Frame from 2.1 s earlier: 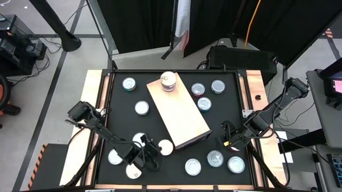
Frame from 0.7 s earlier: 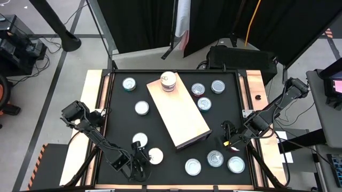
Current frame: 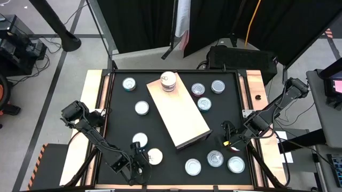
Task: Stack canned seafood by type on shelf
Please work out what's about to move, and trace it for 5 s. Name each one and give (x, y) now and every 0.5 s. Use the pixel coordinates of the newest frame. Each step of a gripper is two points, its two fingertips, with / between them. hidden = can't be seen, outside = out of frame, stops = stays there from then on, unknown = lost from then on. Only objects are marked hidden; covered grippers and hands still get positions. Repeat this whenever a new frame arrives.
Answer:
gold-lidded can with pink and blue label: (154, 156) (154, 156) (154, 156) (154, 156) (155, 156) (156, 156) (156, 156) (156, 156) (156, 156) (144, 162) (144, 163)
left gripper: (148, 156)/(149, 159) (145, 156)/(146, 159) (147, 156)/(148, 158) (148, 156)/(150, 158) (150, 156)/(151, 158) (147, 156)/(149, 159) (146, 156)/(148, 160) (148, 157)/(149, 160) (149, 157)/(150, 161) (138, 158)/(139, 168) (127, 153)/(127, 170)

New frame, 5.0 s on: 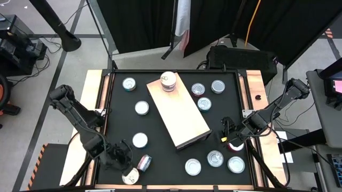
gold-lidded can with pink and blue label: (144, 163) (145, 161) (146, 161) (146, 160) (146, 160) (150, 142) (154, 119) (160, 100) (167, 83) (170, 74) (169, 76)
left gripper: (127, 153)/(127, 170) (144, 154)/(138, 171) (145, 153)/(139, 169) (144, 152)/(138, 168) (149, 153)/(142, 167) (152, 136)/(148, 149) (154, 113)/(155, 126) (160, 94)/(161, 107) (167, 76)/(167, 91) (172, 67)/(170, 82) (172, 69)/(169, 84)
right gripper: (214, 133)/(220, 147) (214, 133)/(220, 147) (214, 133)/(220, 147) (214, 133)/(219, 147) (214, 133)/(219, 147) (207, 129)/(216, 140) (199, 124)/(211, 132) (198, 108)/(210, 119) (202, 84)/(212, 101) (204, 70)/(213, 91) (204, 69)/(212, 91)

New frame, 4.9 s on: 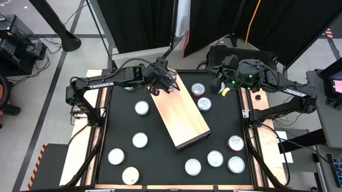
gold-lidded can with pink and blue label: (130, 175) (130, 175) (130, 175) (130, 175) (130, 175) (130, 175) (130, 175) (130, 175) (130, 176) (127, 177) (123, 179)
left gripper: (172, 69)/(169, 84) (172, 69)/(169, 84) (171, 66)/(169, 87) (169, 65)/(167, 87) (160, 70)/(158, 91) (134, 105)/(130, 125) (120, 153)/(117, 171) (123, 166)/(121, 176) (124, 177)/(124, 180) (123, 175)/(122, 182) (122, 173)/(120, 183)
right gripper: (204, 69)/(212, 91) (204, 69)/(212, 91) (204, 69)/(212, 91) (204, 69)/(212, 91) (204, 70)/(213, 92) (203, 79)/(215, 97) (195, 90)/(216, 108) (188, 102)/(209, 119) (183, 112)/(204, 129) stops

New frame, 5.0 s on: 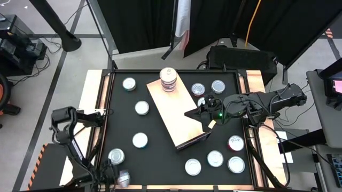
gold-lidded can with pink and blue label: (123, 179) (122, 180) (122, 180) (122, 180) (124, 180) (126, 179) (127, 179) (147, 129) (163, 66) (167, 67) (169, 70)
left gripper: (122, 173)/(120, 183) (116, 177)/(113, 187) (109, 173)/(104, 187) (121, 171)/(114, 188) (126, 171)/(118, 187) (128, 172)/(121, 186) (130, 172)/(124, 186) (147, 122)/(145, 136) (161, 60)/(164, 74) (168, 60)/(167, 75) (171, 63)/(169, 78)
right gripper: (184, 114)/(204, 131) (184, 115)/(205, 132) (184, 114)/(204, 131) (185, 115)/(204, 132) (185, 114)/(204, 131) (186, 114)/(204, 130) (186, 113)/(204, 130) (193, 97)/(207, 108) (206, 84)/(219, 100) (210, 83)/(221, 100) (211, 83)/(221, 101)

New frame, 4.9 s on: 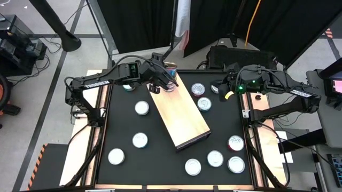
left gripper: (171, 63)/(169, 77) (170, 64)/(168, 79) (166, 62)/(164, 83) (160, 73)/(158, 94) (153, 86)/(151, 106) (145, 102)/(144, 123) (138, 113)/(137, 134) (136, 115)/(135, 135) stops
right gripper: (211, 83)/(221, 101) (211, 83)/(221, 101) (211, 83)/(221, 101) (216, 90)/(224, 106) (222, 98)/(227, 112) (218, 121)/(221, 134) (227, 133)/(226, 147) (232, 134)/(230, 150) (234, 134)/(230, 151) stops

